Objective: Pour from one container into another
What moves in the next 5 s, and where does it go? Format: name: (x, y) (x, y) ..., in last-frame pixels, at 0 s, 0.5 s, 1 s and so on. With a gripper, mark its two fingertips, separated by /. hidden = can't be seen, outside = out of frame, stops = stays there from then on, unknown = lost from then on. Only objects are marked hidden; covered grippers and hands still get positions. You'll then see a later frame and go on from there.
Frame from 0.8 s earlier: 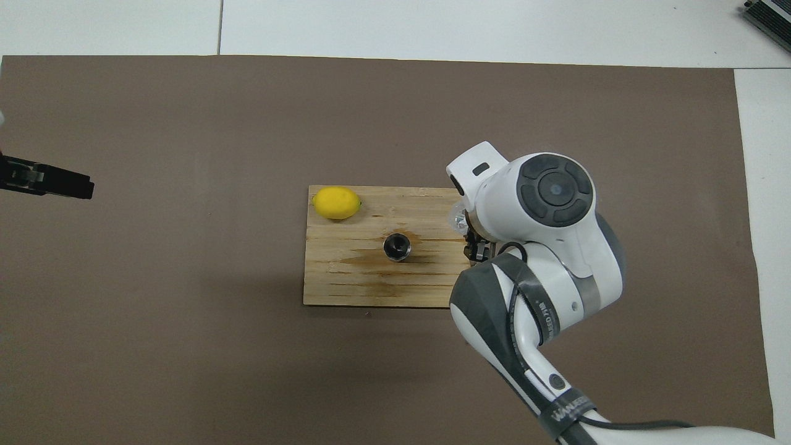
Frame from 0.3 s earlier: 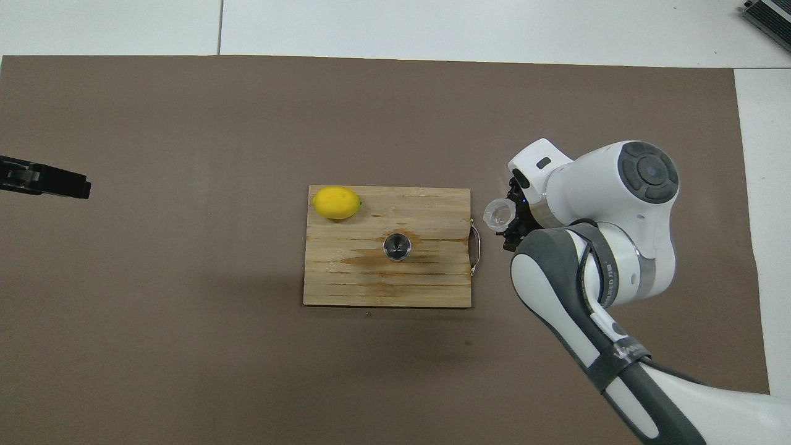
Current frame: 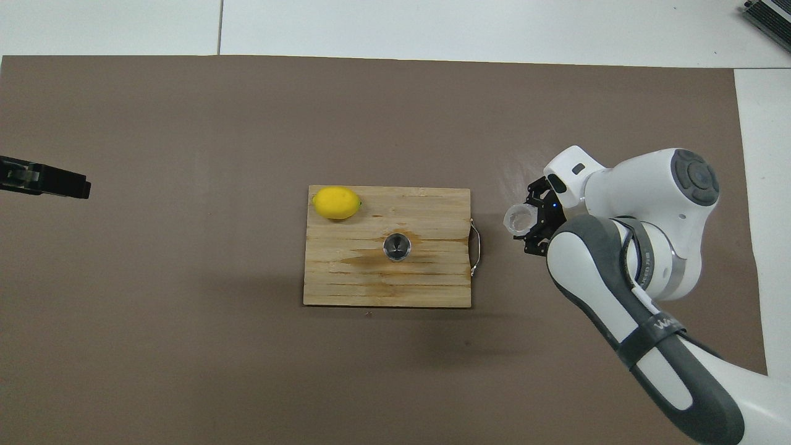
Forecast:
small clear cup: (519, 220) (530, 229) (544, 236) (548, 237) stops
robot's right gripper: (519, 211)/(517, 236) (525, 219)/(525, 243) (537, 226)/(537, 250) (543, 226)/(542, 250) (543, 227)/(542, 251) (547, 217)/(546, 259) (557, 211)/(555, 254) (579, 202)/(574, 246) (590, 176)/(579, 223) (591, 160)/(576, 210) (630, 149)/(595, 192)

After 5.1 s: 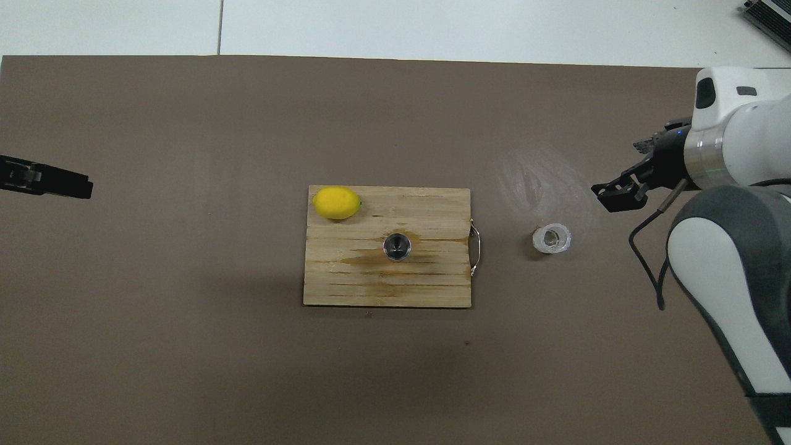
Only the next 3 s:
robot's right gripper: (637, 148)/(598, 189) (673, 162)/(613, 173) (677, 199)/(614, 189) (707, 208)/(638, 199) (699, 212)/(632, 203) stops

